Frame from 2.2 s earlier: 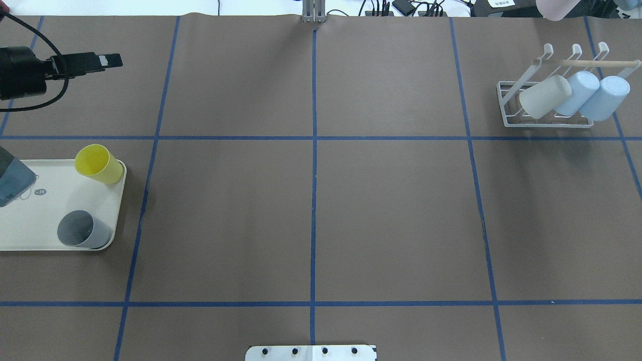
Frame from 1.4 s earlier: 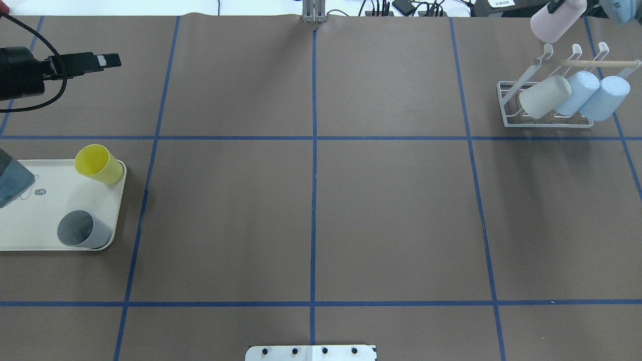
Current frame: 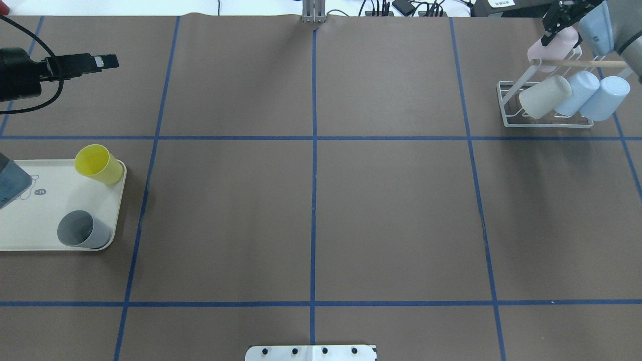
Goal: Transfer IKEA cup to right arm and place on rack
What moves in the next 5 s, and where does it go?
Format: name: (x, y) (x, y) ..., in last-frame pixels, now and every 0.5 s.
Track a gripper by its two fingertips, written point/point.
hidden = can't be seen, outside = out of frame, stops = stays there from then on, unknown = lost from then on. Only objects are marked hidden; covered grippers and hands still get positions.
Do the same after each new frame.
pink cup: (553, 49) (543, 60) stops
grey cup: (84, 231) (84, 231) (84, 231) (84, 231) (84, 231) (84, 231) (84, 231) (84, 231) (84, 231) (84, 231) (113, 210)
robot's left gripper: (101, 65)/(117, 61) (100, 67)/(116, 63) (76, 75)/(99, 81) (32, 100)/(63, 115) (29, 140)/(59, 152) (10, 172)/(42, 183) (50, 213)/(83, 218) (49, 225)/(83, 229) (48, 228)/(81, 230) (66, 230)/(74, 231) (52, 218)/(53, 218)
robot's right gripper: (545, 44)/(571, 45) (545, 49)/(575, 51) (543, 42)/(579, 44) (550, 52)/(589, 57) (542, 64)/(581, 71) (539, 70)/(578, 76) (537, 74)/(576, 80) stops

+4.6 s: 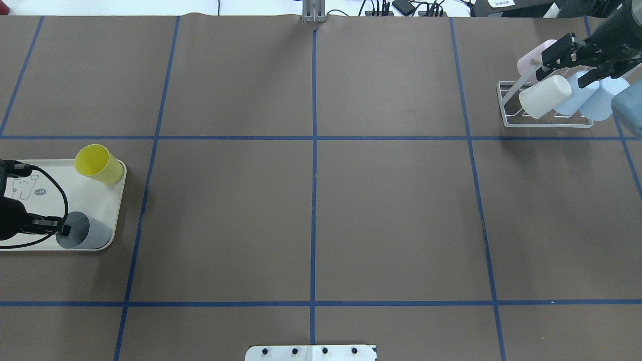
grey cup: (83, 232) (125, 202) (166, 173) (206, 145) (228, 129) (251, 114) (260, 118) (266, 128) (271, 137) (282, 141) (290, 143)
robot's left gripper: (66, 230)/(69, 230) (51, 211)/(52, 211) (104, 175)/(105, 175) (197, 152)/(198, 151) (247, 132)/(248, 131) (247, 126)/(247, 125) (238, 129)/(238, 127) (249, 143)/(249, 142) (265, 158)/(265, 157) (278, 164)/(277, 163) (286, 164)/(286, 163)
robot's right gripper: (539, 78)/(578, 84) (538, 78)/(576, 84) (511, 89)/(546, 93) (451, 102)/(482, 116) (405, 103)/(431, 128) (372, 109)/(393, 140) (347, 107)/(364, 146) (330, 94)/(341, 143) (322, 97)/(329, 149) (317, 102)/(324, 156) (314, 107)/(321, 161)

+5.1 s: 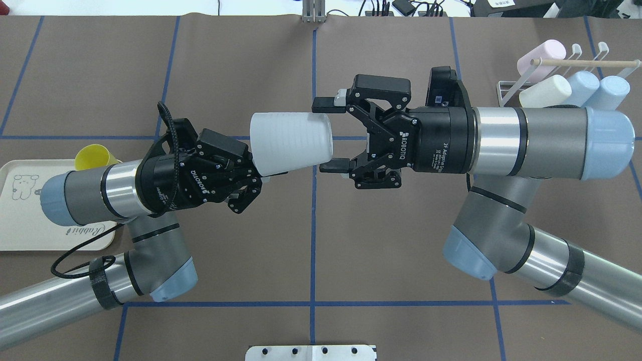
grey cup: (291, 142) (296, 143) (297, 144) (297, 144) (308, 136) (340, 115) (372, 94) (425, 62) (496, 23) (559, 3) (589, 9)
robot's left gripper: (287, 164)/(286, 163) (292, 164)/(292, 162) (294, 166)/(293, 164) (296, 177)/(285, 150) (280, 181)/(261, 140) (253, 138)/(233, 101) (238, 113)/(224, 81) (237, 116)/(230, 90) (228, 119)/(222, 94) stops
robot's right gripper: (313, 108)/(320, 161) (312, 110)/(319, 162) (307, 118)/(312, 157) (307, 119)/(313, 157) (312, 112)/(316, 151) (337, 90)/(344, 121) (372, 80)/(387, 99) (416, 55)/(439, 65) (490, 12)/(519, 15) outside outside

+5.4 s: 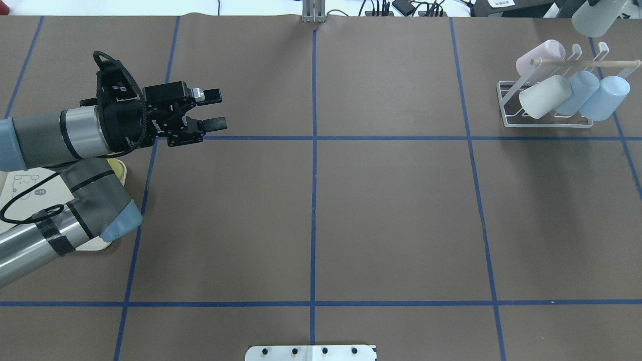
grey cup: (597, 16) (597, 23) (596, 29) (595, 34) (593, 38) (591, 42) (588, 47) (584, 49) (581, 51) (577, 53) (574, 55)
robot's right gripper: (592, 3)/(619, 1) (588, 13)/(615, 11) (588, 22)/(614, 19) (586, 26)/(613, 24) (584, 30)/(611, 28) (581, 36)/(607, 33) (577, 42)/(604, 39) (573, 44)/(599, 41) (572, 44)/(598, 41) (568, 42)/(604, 38) (559, 25)/(596, 24)

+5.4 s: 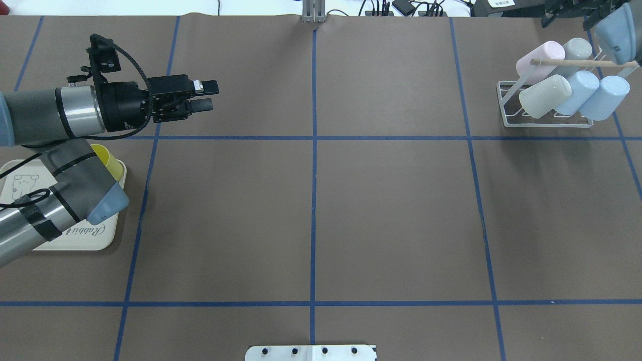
yellow cup: (99, 164) (99, 164) (99, 164) (99, 164) (99, 164) (99, 164) (99, 164) (99, 164) (99, 164) (99, 164) (87, 155)
robot's left gripper: (211, 102)/(217, 88) (154, 79)/(170, 76) (91, 77)/(115, 86) (63, 102)/(91, 111) (54, 118)/(82, 125) (57, 133)/(89, 140) (64, 144)/(96, 151) (67, 151)/(100, 158) (67, 157)/(96, 162) (81, 160)/(88, 161) (71, 152)/(72, 152)
robot's right gripper: (544, 26)/(582, 29) (521, 47)/(559, 53) (514, 58)/(552, 63) (513, 60)/(551, 66) (515, 64)/(553, 69) (516, 66)/(554, 72) stops

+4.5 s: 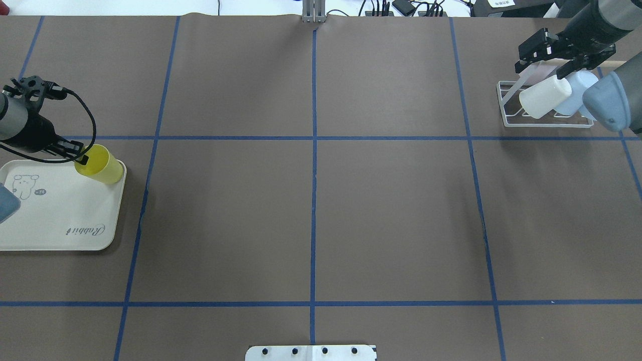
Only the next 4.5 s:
yellow cup: (99, 164) (87, 155) (115, 127) (199, 120) (267, 112) (277, 104) (264, 118) (269, 131) (281, 142) (291, 155)
robot's left gripper: (81, 160)/(88, 161) (71, 152)/(72, 152) (85, 126)/(86, 126) (180, 121)/(181, 121) (266, 123)/(266, 122) (260, 120)/(260, 119) (251, 132)/(251, 131) (260, 147)/(260, 146) (272, 158)/(272, 157) (282, 176)/(282, 175)
robot's right gripper: (518, 71)/(556, 76) (517, 71)/(556, 76) (505, 75)/(544, 81) (463, 84)/(501, 95) (426, 73)/(459, 97) (389, 74)/(413, 111) (352, 90)/(365, 134) (332, 113)/(334, 159) (323, 124)/(324, 170) (321, 126)/(321, 172)

